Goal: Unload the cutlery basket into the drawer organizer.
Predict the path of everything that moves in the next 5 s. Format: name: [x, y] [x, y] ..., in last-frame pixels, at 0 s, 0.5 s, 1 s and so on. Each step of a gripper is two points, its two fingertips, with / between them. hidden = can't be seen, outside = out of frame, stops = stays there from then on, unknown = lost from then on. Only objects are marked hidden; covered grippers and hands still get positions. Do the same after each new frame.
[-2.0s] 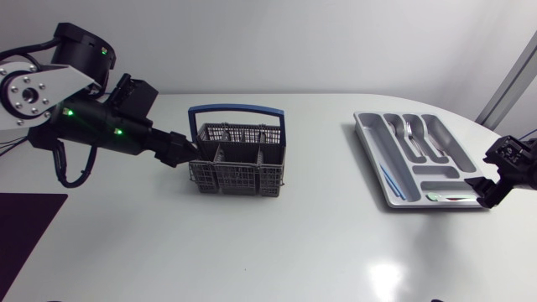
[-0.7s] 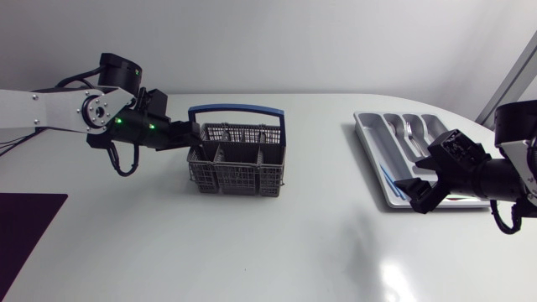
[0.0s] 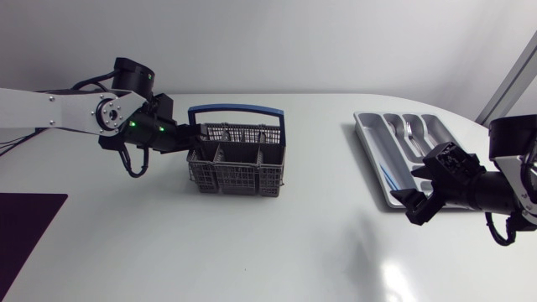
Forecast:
robot's left gripper: [196, 145]/[203, 144] [199, 145]/[202, 145] [199, 145]/[201, 145] [196, 143]/[198, 143] [191, 142]/[197, 142] [214, 143]/[230, 155] [201, 130]/[214, 155] [207, 128]/[214, 156] [210, 132]/[212, 154] [214, 141]/[214, 153] [214, 145]/[215, 152]
robot's right gripper: [389, 195]/[411, 175] [387, 201]/[409, 180] [380, 200]/[403, 178] [379, 205]/[401, 182] [377, 206]/[400, 183] [376, 213]/[397, 190] [373, 215]/[394, 192] [371, 218]/[392, 194] stops

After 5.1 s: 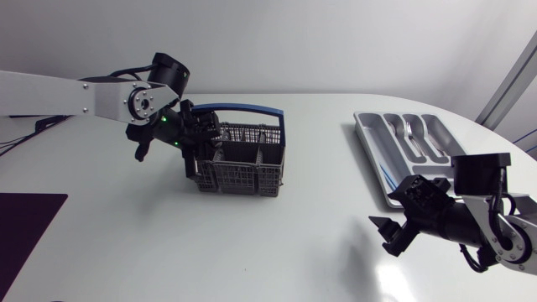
robot's left gripper: [214, 146]/[215, 153] [208, 141]/[216, 153] [216, 141]/[225, 152] [214, 140]/[224, 149] [210, 139]/[220, 148] [207, 135]/[218, 144] [210, 131]/[220, 140] [210, 137]/[217, 145] [213, 143]/[218, 147] [210, 143]/[211, 144] [200, 105]/[200, 106]
robot's right gripper: [368, 221]/[389, 198] [370, 223]/[391, 201] [373, 222]/[394, 199] [373, 226]/[394, 203] [373, 228]/[394, 204] [373, 228]/[394, 204] [373, 229]/[394, 206] [373, 232]/[394, 208] [373, 232]/[394, 208] [374, 233]/[395, 210] [380, 228]/[403, 205]

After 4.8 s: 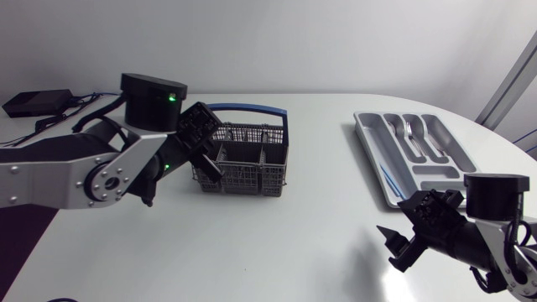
round metal teaspoon: hidden [216, 119] [232, 130] [260, 147] [271, 152] [270, 151] [269, 156] [316, 168] [401, 182] [442, 188] [454, 190]
robot's left gripper: [209, 129]/[209, 130] [194, 97]/[195, 98] [235, 121]/[237, 122] [253, 125]/[254, 125] [262, 131]/[263, 131] [259, 128]/[260, 128] [253, 125]/[263, 127] [197, 75]/[228, 81] [174, 120]/[201, 140] [170, 131]/[196, 154] [173, 137]/[199, 161]
robot's right gripper: [376, 230]/[398, 206] [382, 204]/[411, 182] [346, 168]/[376, 148] [279, 165]/[306, 147] [262, 148]/[282, 137] [261, 148]/[269, 143] [263, 151]/[263, 150] [306, 172]/[306, 172] [394, 185]/[394, 185] [438, 190]/[438, 190] [447, 192]/[447, 192]

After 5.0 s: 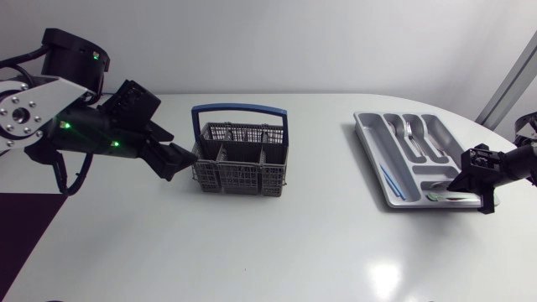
robot's left gripper: [173, 137]/[199, 161] [173, 136]/[199, 160] [180, 138]/[207, 158] [192, 141]/[222, 153] [196, 140]/[223, 147] [199, 138]/[220, 142] [202, 139]/[222, 143] [205, 139]/[224, 142] [208, 136]/[220, 137] [207, 136]/[213, 135] [213, 137]/[213, 137]
robot's right gripper: [447, 192]/[447, 192] [447, 201]/[447, 192] [436, 197]/[442, 170] [384, 184]/[399, 155] [312, 185]/[335, 161] [300, 196]/[323, 173] [302, 208]/[325, 184] [303, 211]/[325, 187] [303, 215]/[326, 190] [304, 217]/[326, 192] [306, 221]/[328, 196]

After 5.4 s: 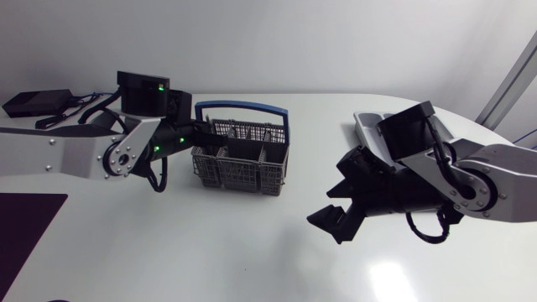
slender metal teaspoon: [213, 138] [209, 131] [205, 127] [211, 146] [220, 180] [230, 213] [234, 226] [237, 236] [239, 241] [235, 247] [231, 252]
robot's left gripper: [212, 125]/[212, 125] [211, 124]/[211, 124] [190, 91]/[190, 91] [214, 145]/[214, 145] [231, 184]/[231, 184] [236, 196]/[236, 196] [243, 208]/[243, 208] [249, 221]/[249, 221] [251, 224]/[251, 224] [254, 218]/[255, 221] [252, 213]/[256, 220]
robot's right gripper: [306, 223]/[329, 197] [309, 222]/[331, 195] [310, 217]/[331, 183] [314, 236]/[324, 184] [290, 232]/[286, 185] [268, 228]/[250, 195] [256, 240]/[233, 219] [247, 243]/[229, 230] [241, 238]/[232, 233] [241, 236]/[237, 234] [244, 238]/[241, 237]

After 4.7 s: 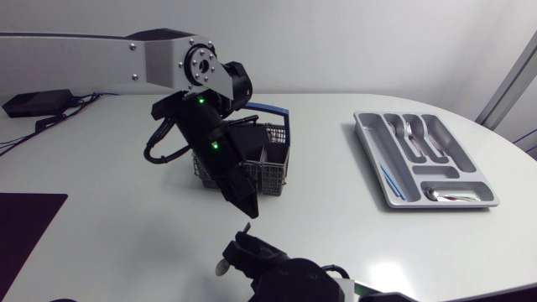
slender metal teaspoon: [232, 251] [230, 252] [254, 234] [320, 195] [372, 186] [386, 214] [387, 221] stops
robot's left gripper: [252, 213]/[256, 220] [250, 210]/[256, 218] [236, 162]/[252, 175] [220, 146]/[240, 160] [215, 146]/[236, 160] [213, 145]/[235, 159] [213, 154]/[234, 168] [211, 166]/[232, 181] [206, 172]/[225, 189] [206, 176]/[224, 193] [206, 178]/[224, 196]
robot's right gripper: [242, 236]/[238, 234] [245, 238]/[242, 237] [265, 229]/[264, 226] [337, 195]/[337, 192] [394, 184]/[396, 181] [415, 181]/[416, 178] [405, 197]/[408, 188] [392, 219]/[396, 205] [385, 225]/[391, 214] [381, 227]/[387, 219] [380, 218]/[382, 217]

